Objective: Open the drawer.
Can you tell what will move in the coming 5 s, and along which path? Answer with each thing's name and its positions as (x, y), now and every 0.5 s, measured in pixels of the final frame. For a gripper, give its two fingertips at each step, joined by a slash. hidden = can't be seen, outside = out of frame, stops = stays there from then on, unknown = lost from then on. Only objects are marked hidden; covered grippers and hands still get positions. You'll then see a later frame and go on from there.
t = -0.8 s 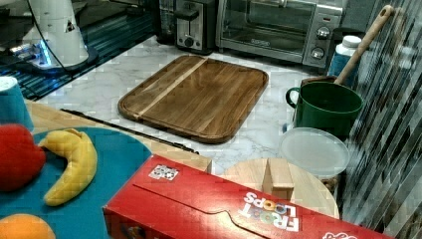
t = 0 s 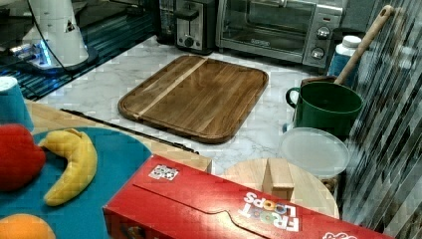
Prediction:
robot gripper: outside outside (179, 35)/(212, 11) (149, 60)/(184, 40) (119, 85)/(156, 69) (130, 98)/(161, 80) (140, 111)/(166, 90) (127, 122)/(157, 104) (115, 133)/(149, 118) (111, 138)/(150, 125) (113, 139)/(157, 127)

